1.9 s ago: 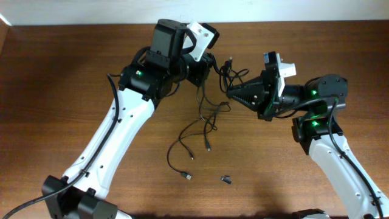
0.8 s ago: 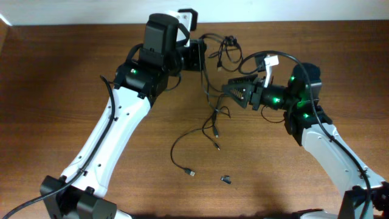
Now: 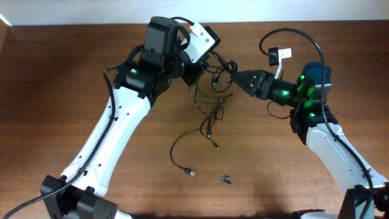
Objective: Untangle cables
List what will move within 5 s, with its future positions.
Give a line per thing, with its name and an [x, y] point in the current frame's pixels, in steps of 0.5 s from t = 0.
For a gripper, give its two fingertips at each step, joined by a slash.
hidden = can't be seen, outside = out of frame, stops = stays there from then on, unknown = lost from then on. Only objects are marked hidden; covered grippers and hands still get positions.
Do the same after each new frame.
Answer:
thick black cable: [216, 77] [218, 84] [221, 84] [212, 68] [203, 52] [194, 37] [202, 59] [214, 70] [219, 73] stops
thin black USB cable: [197, 125] [198, 125] [199, 125] [196, 120] [193, 115] [190, 109] [192, 113] [192, 116] stops
long thin black cable: [211, 100] [213, 103] [215, 103] [209, 95] [204, 86] [199, 78] [202, 85] [207, 91] stops
robot's left gripper: [207, 56]/[207, 56] [215, 60]/[215, 60] [220, 63]/[220, 63] [206, 51]/[206, 51] [205, 53]/[205, 53] [177, 28]/[177, 28] [195, 52]/[195, 52] [209, 60]/[209, 60] [210, 60]/[210, 60] [211, 61]/[211, 61] [215, 66]/[215, 66]
robot's right gripper: [232, 75]/[237, 76] [231, 74]/[232, 79] [230, 78]/[230, 78] [227, 81]/[227, 81] [225, 92]/[225, 93] [225, 106]/[225, 106] [225, 84]/[227, 85] [228, 74]/[229, 81] [227, 79]/[229, 87] [227, 82]/[231, 91] [231, 84]/[231, 84]

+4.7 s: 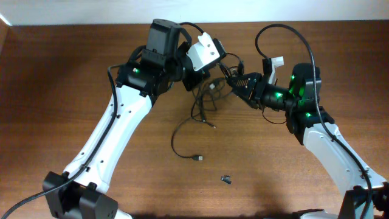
thick black cable: [221, 73] [220, 75] [219, 78] [204, 61] [207, 63] [214, 72] [219, 75] [224, 75] [221, 74] [211, 70] [205, 66]
long thin black cable: [208, 94] [209, 92] [209, 91] [202, 82] [203, 87] [206, 96] [209, 100] [213, 98] [211, 96] [204, 93] [200, 90]
robot's left gripper: [214, 65]/[214, 65] [215, 65]/[215, 65] [213, 53]/[213, 53] [183, 37]/[183, 37] [191, 46]/[191, 46] [203, 52]/[203, 52] [210, 56]/[210, 56] [219, 61]/[219, 61] [219, 60]/[219, 60] [192, 45]/[192, 45] [171, 41]/[171, 41]
robot's right gripper: [229, 81]/[232, 88] [231, 85]/[231, 85] [211, 102]/[211, 102] [205, 110]/[209, 109] [222, 81]/[231, 86] [226, 71]/[229, 82] [228, 72]/[229, 79] [230, 71]/[231, 74] [227, 76]/[227, 76] [216, 92]/[216, 92] [214, 102]/[216, 93]

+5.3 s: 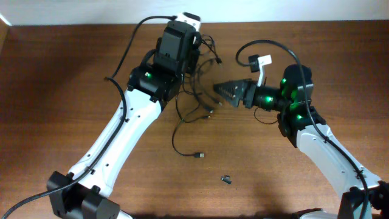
thick black cable: [204, 62] [213, 72] [221, 74] [224, 73] [205, 78] [213, 77] [215, 76] [197, 78] [185, 75] [179, 69] [179, 70]
thin black USB cable: [187, 112] [187, 114] [188, 117] [188, 117] [187, 116] [187, 116] [187, 117] [185, 119] [182, 118] [176, 116] [170, 115]
long thin black cable: [201, 88] [202, 93] [208, 94] [212, 92] [201, 93] [207, 94] [209, 96] [199, 98] [188, 96] [179, 91] [177, 91]
robot's left gripper: [181, 42]/[181, 42] [201, 50]/[201, 50] [214, 56]/[214, 56] [217, 60]/[217, 60] [182, 46]/[182, 46] [167, 50]/[167, 50] [207, 69]/[207, 69] [168, 59]/[168, 59] [148, 58]/[148, 58] [155, 58]/[155, 58] [142, 38]/[142, 38]
robot's right gripper: [215, 87]/[223, 85] [226, 67]/[229, 73] [229, 68]/[230, 73] [231, 69]/[231, 69] [219, 94]/[219, 94] [219, 102]/[219, 102] [221, 82]/[221, 81] [220, 90]/[220, 90] [219, 96]/[219, 96] [217, 96]/[222, 88] [220, 90]/[227, 87]

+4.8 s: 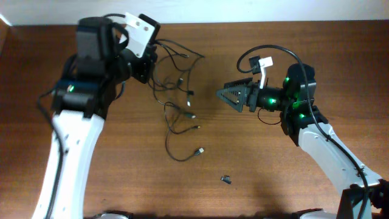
thick black cable: [175, 64] [186, 77] [197, 90] [208, 103] [206, 114] [201, 114] [199, 114] [199, 114] [199, 114] [208, 116] [244, 111]
thin black USB cable: [173, 114] [167, 116] [161, 117] [155, 119] [152, 119] [150, 117] [150, 117] [150, 117] [150, 117] [150, 117] [154, 117]
long thin black cable: [174, 88] [182, 96] [190, 105] [198, 113] [199, 133] [197, 133] stops
robot's left gripper: [154, 48]/[154, 48] [87, 20]/[87, 20] [146, 45]/[146, 45] [181, 68]/[199, 90] [174, 75]/[192, 99] [128, 67]/[158, 75] stops
robot's right gripper: [217, 92]/[225, 86] [240, 83]/[247, 84] [243, 82]/[249, 84] [243, 82]/[249, 84] [242, 84]/[249, 89] [231, 97]/[250, 101] [237, 106]/[260, 109] [228, 111]/[249, 109] [238, 108]/[238, 108] [249, 86]/[249, 86] [309, 70]/[309, 70]

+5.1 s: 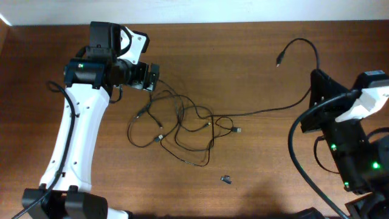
thick black cable: [253, 109] [254, 112] [264, 99] [278, 90] [294, 90] [308, 99] [314, 101] [317, 99] stops
thin black USB cable: [154, 117] [154, 117] [157, 119] [167, 121] [178, 122] [183, 122] [185, 121] stops
long thin black cable: [196, 135] [196, 136] [196, 138] [198, 143] [201, 147] [202, 148] stops
robot's left gripper: [128, 67]/[158, 75] [128, 67]/[158, 75] [164, 82]/[183, 105] [178, 82]/[191, 108] [192, 86]/[202, 112] [211, 88]/[217, 117] [249, 114]/[245, 146] [262, 118]/[262, 148] [253, 120]/[260, 148] [243, 105]/[255, 132] [244, 110]/[254, 130]
robot's right gripper: [314, 71]/[315, 71] [316, 73]/[316, 73] [323, 67]/[323, 67] [342, 48]/[343, 48] [364, 44]/[364, 43] outside outside outside outside [388, 40]/[388, 40] [382, 39]/[382, 39]

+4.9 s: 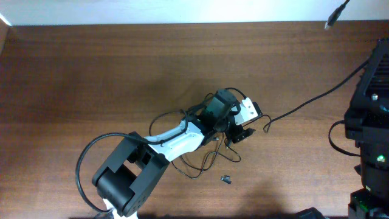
thick black cable: [315, 98] [315, 98] [315, 98] [310, 100] [297, 105] [275, 95] [262, 83] [258, 81] [259, 80] stops
robot's left gripper: [244, 109]/[254, 131] [244, 114]/[252, 131] [243, 112]/[253, 133] [251, 118]/[251, 118] [221, 69]/[221, 69] [181, 54]/[181, 54] [153, 47]/[153, 47] [170, 55]/[170, 55] [172, 65]/[172, 65] [168, 61]/[168, 61] [162, 41]/[168, 64]
robot's right gripper: [383, 39]/[383, 39] [382, 39]/[382, 39] [380, 39]/[381, 39] [380, 39]/[381, 38] outside [388, 36]/[388, 36] [363, 19]/[363, 19] [362, 33]/[362, 33] [354, 45]/[354, 46] [362, 59]/[365, 61] [358, 60]/[366, 70]

